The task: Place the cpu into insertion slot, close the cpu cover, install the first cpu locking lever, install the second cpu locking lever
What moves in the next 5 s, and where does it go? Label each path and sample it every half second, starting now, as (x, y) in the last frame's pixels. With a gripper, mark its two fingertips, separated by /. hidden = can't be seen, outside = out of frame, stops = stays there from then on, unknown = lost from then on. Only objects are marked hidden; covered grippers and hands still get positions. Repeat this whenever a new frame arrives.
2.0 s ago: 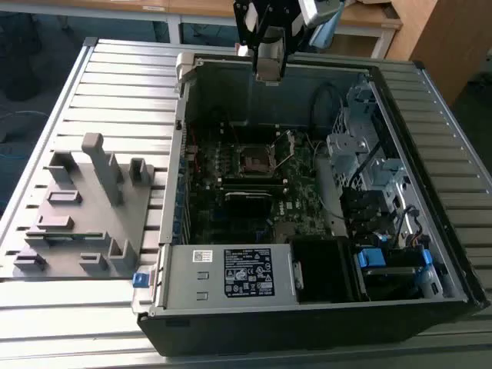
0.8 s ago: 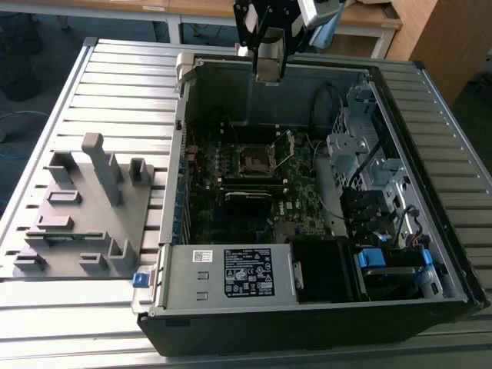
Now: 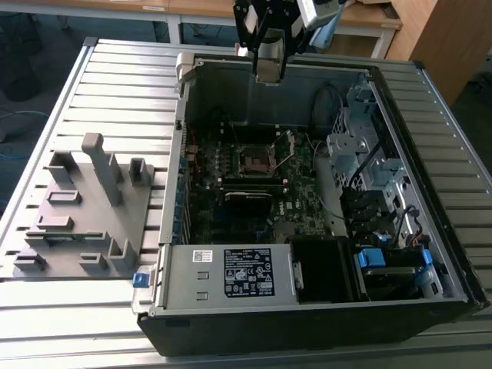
silver square CPU: (268, 72) (268, 73) (268, 75) (268, 77) (268, 78) (268, 78) (268, 79) stops
black robot gripper: (254, 74)/(282, 75) (254, 76)/(282, 77) (254, 77)/(282, 79) (254, 79)/(281, 80) (254, 80)/(281, 82) (254, 81)/(281, 82) (254, 81)/(281, 83) stops

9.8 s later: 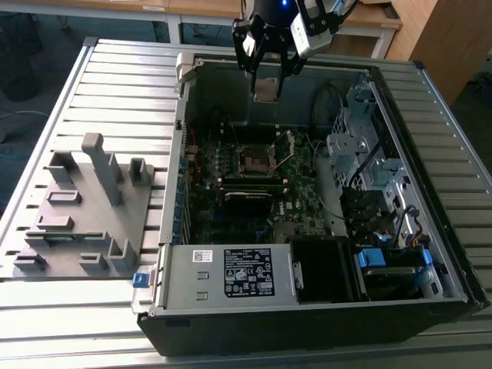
silver square CPU: (266, 91) (265, 91) (265, 92) (265, 94) (265, 95) (265, 95) (265, 98) (264, 101) stops
black robot gripper: (252, 92)/(279, 94) (252, 93)/(279, 94) (252, 94)/(278, 95) (252, 95)/(278, 97) (252, 96)/(278, 98) (252, 97)/(278, 98) (252, 100)/(278, 101) (251, 103)/(278, 105) stops

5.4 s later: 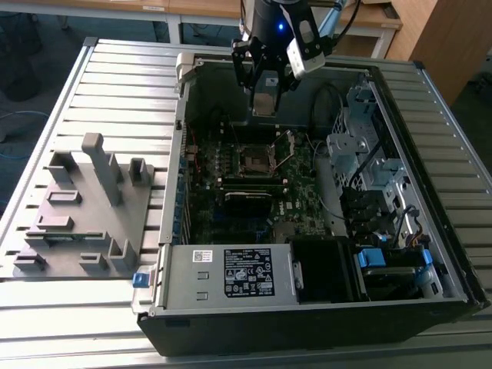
silver square CPU: (264, 105) (264, 106) (264, 107) (263, 111) (263, 114) (262, 118) (262, 119) stops
black robot gripper: (251, 107)/(277, 108) (251, 108)/(276, 109) (251, 109)/(276, 110) (251, 112)/(276, 114) (250, 116)/(275, 117) (250, 119)/(275, 121) (250, 120)/(274, 123) (249, 121)/(274, 124) stops

